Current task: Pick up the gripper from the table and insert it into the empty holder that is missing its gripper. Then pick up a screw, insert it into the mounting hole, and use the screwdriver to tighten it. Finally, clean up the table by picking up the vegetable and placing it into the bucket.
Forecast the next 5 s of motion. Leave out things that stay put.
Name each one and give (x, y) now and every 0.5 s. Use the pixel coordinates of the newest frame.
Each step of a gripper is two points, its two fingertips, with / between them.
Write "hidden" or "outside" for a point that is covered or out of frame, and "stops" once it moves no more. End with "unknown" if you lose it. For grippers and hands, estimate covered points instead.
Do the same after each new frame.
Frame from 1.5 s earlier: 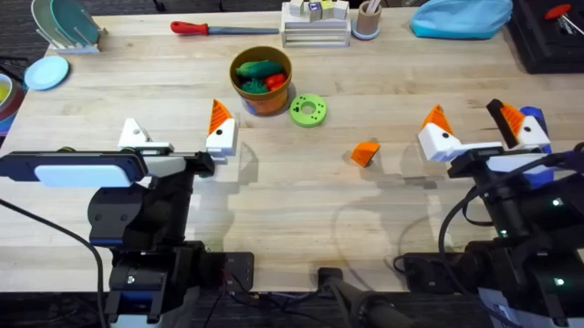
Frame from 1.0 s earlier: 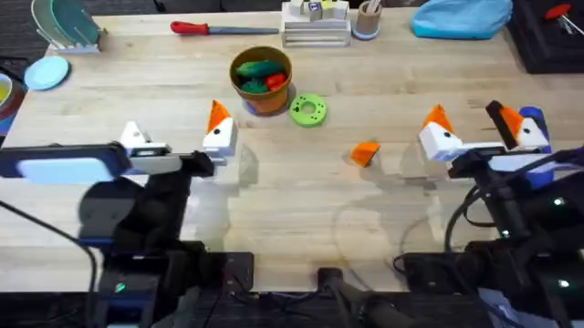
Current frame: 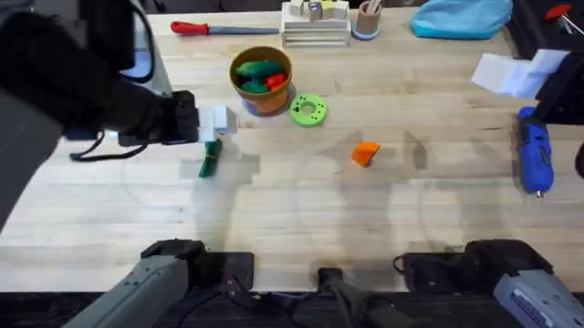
left gripper: (168, 121)/(219, 121) (199, 90)/(258, 89) (229, 59)/(297, 57) (250, 32)/(329, 36) (234, 36)/(332, 65) (223, 91)/(310, 121) (220, 105)/(305, 135) (224, 109)/(306, 138) stops
right gripper: (484, 78)/(538, 76) (483, 80)/(537, 77) (482, 82)/(536, 79) (481, 83)/(535, 80) (481, 83)/(535, 80) (481, 83)/(535, 80) (481, 83)/(535, 80) (481, 83)/(535, 80) (481, 83)/(535, 80) (481, 81)/(535, 77) (427, 127)/(470, 113)

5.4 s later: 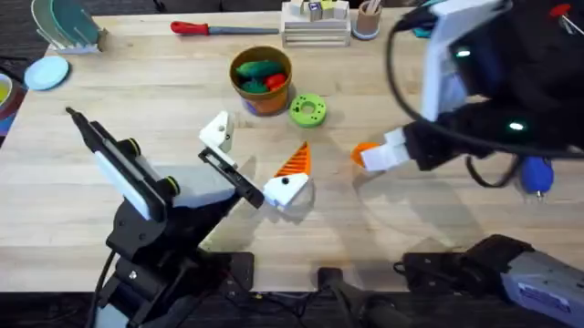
orange gripper finger: (365, 153) (365, 153) hidden (362, 158) (362, 147) (373, 107) (317, 96) (285, 123) (284, 130) (283, 136) (277, 140)
left gripper: (226, 111)/(308, 141) (226, 111)/(308, 141) (226, 111)/(308, 141) (226, 111)/(308, 141) (226, 111)/(308, 141) (226, 111)/(308, 141) (236, 114)/(315, 151) (259, 123)/(328, 179) (263, 127)/(330, 184) stops
right gripper: (367, 165)/(397, 141) (360, 165)/(384, 145) (359, 163)/(378, 147) (359, 162)/(368, 154) (360, 149)/(368, 143) (376, 104)/(382, 106) (323, 94)/(329, 102) (297, 118)/(303, 128) (296, 124)/(302, 134) (295, 129)/(301, 139) (288, 132)/(294, 143)

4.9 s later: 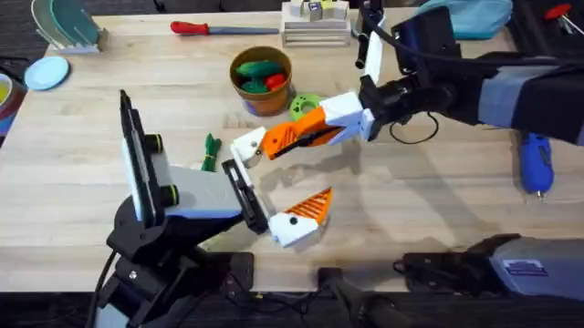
orange gripper finger: (280, 140) (269, 138) stops
left gripper: (265, 128)/(331, 187) (255, 122)/(327, 175) (256, 123)/(327, 177) (273, 128)/(328, 177) (290, 132)/(328, 177) stops
right gripper: (291, 133)/(297, 144) (278, 129)/(285, 140) (264, 132)/(272, 143) (261, 131)/(273, 147) (259, 130)/(274, 151) (283, 86)/(297, 109) (307, 80)/(324, 88) (305, 99)/(324, 96) (294, 111)/(313, 103) (291, 116)/(306, 106) (294, 114)/(303, 106)

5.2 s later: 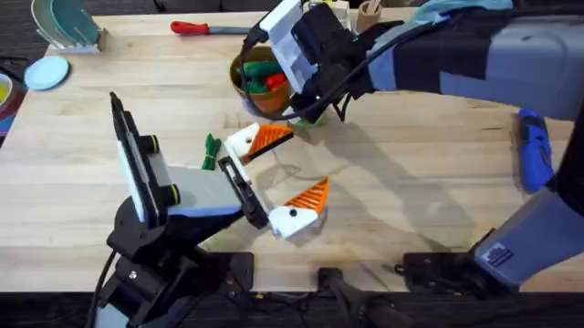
right gripper: (295, 113)/(302, 107) (299, 113)/(304, 110) (309, 109)/(314, 106) (323, 95)/(328, 92) (319, 74)/(324, 73) (266, 111)/(271, 109) (248, 129)/(253, 128) (243, 138)/(248, 136) (244, 141)/(249, 139) stops

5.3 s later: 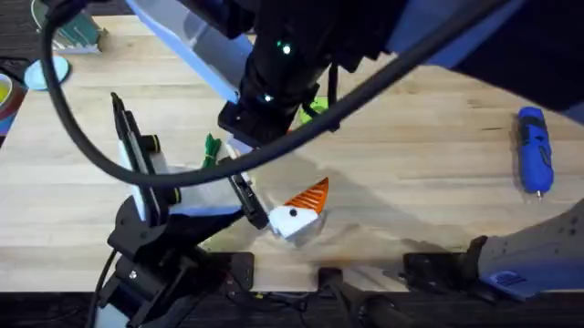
orange gripper finger: hidden (266, 141) (266, 141) (266, 141) (267, 142) (269, 145) (272, 149) (275, 151) (267, 144) (262, 141) (262, 141)
small black screw: hidden hidden (248, 140) (248, 140) (248, 141) (250, 145) (253, 150) (255, 156) (247, 149) (243, 146) (243, 147)
left gripper: (294, 133)/(328, 177) (294, 133)/(328, 177) (294, 133)/(328, 177) (294, 133)/(328, 177) (294, 134)/(327, 175) (295, 136)/(321, 167) (298, 140)/(313, 156) (297, 139)/(300, 140) (288, 129)/(291, 131) (282, 125)/(285, 127) (282, 125)/(285, 127)
right gripper: (245, 145)/(254, 138) (235, 134)/(253, 125) (290, 108)/(313, 86) (347, 115)/(371, 88) (389, 135)/(410, 104) (381, 170)/(386, 122) (374, 199)/(368, 136) (374, 162)/(381, 108) (414, 92)/(445, 64) (492, 79)/(532, 73) (511, 105)/(559, 105)

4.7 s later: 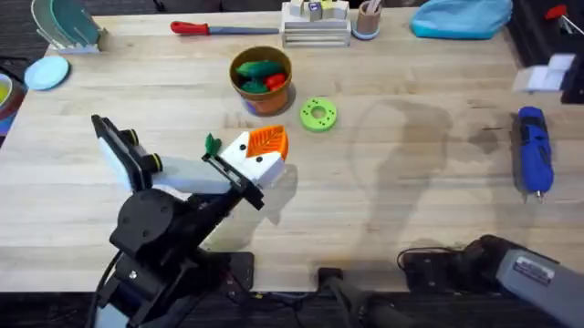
orange gripper finger: (262, 141) (262, 141) (262, 140) (262, 140) (262, 140) (262, 140) (262, 140) (262, 140) (273, 149) (277, 154) (277, 155)
small black screw: (243, 147) (243, 147) (243, 147) (243, 147) (243, 147) (243, 147) (243, 147) (243, 147) (253, 155) (257, 158) hidden
blue electric screwdriver: (535, 151) (535, 151) (535, 151) (535, 151) (533, 149) (530, 145) (547, 109) (547, 69) (429, 53) (327, 52) (253, 67)
left gripper: (282, 126)/(285, 128) (282, 125)/(285, 127) (282, 125)/(285, 127) (282, 125)/(285, 127) (282, 125)/(285, 127) (282, 125)/(285, 127) (282, 125)/(285, 127) (282, 125)/(285, 127) (296, 137)/(298, 139) (300, 142)/(303, 144) (301, 143)/(304, 146)
right gripper: (515, 89)/(557, 87) (507, 118)/(561, 120) (510, 127)/(571, 134) (500, 130)/(561, 139) (505, 128)/(554, 139) (520, 124)/(551, 135) (549, 76)/(577, 90) (547, 15)/(582, 25) (430, 8)/(453, 3) (311, 9)/(324, 0) (224, 38)/(244, 2)

